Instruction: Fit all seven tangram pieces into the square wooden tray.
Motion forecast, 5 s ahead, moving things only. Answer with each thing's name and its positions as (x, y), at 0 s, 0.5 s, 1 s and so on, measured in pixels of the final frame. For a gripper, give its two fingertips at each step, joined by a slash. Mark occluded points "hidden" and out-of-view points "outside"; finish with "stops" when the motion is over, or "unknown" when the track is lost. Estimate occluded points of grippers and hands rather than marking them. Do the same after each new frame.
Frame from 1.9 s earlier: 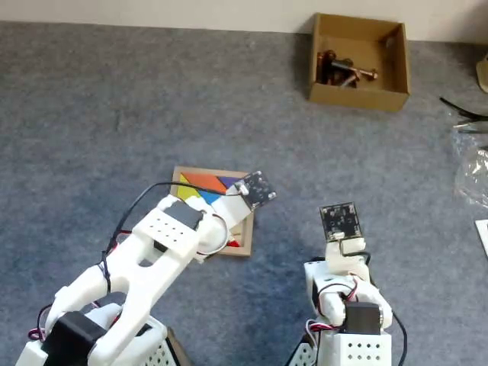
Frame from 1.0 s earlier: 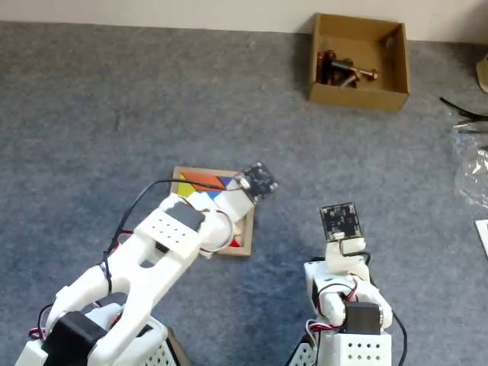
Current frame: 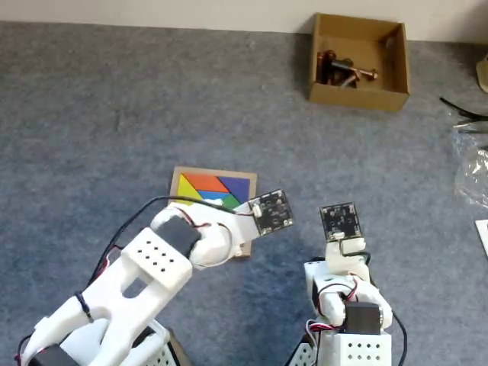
left gripper: (234, 239)/(238, 247) (220, 233)/(225, 240) (214, 230)/(218, 237) (219, 232)/(223, 239) (226, 233)/(231, 240) (231, 235)/(235, 241) (235, 235)/(239, 242) (239, 234)/(243, 241) (232, 234)/(236, 241) stops

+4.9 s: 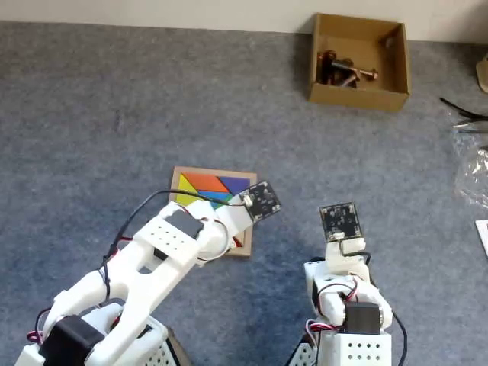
left gripper: (226, 234)/(231, 241) (237, 242)/(242, 250) (237, 242)/(241, 250) (237, 241)/(241, 249) (236, 241)/(241, 249) (236, 239)/(240, 247) (223, 217)/(229, 223) (181, 219)/(189, 224) (140, 221)/(149, 225) (134, 230)/(146, 234) (131, 238)/(143, 241)

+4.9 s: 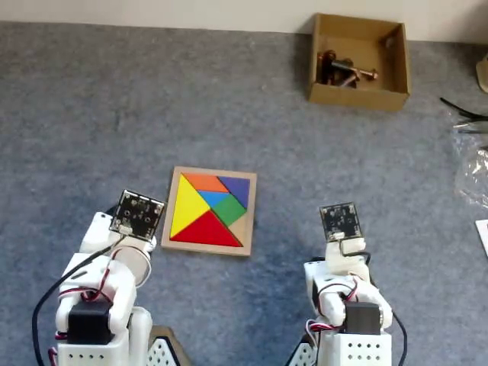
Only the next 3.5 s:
left gripper: (130, 237)/(143, 241) (131, 239)/(144, 243) (140, 242)/(150, 246) (143, 245)/(152, 249) stops

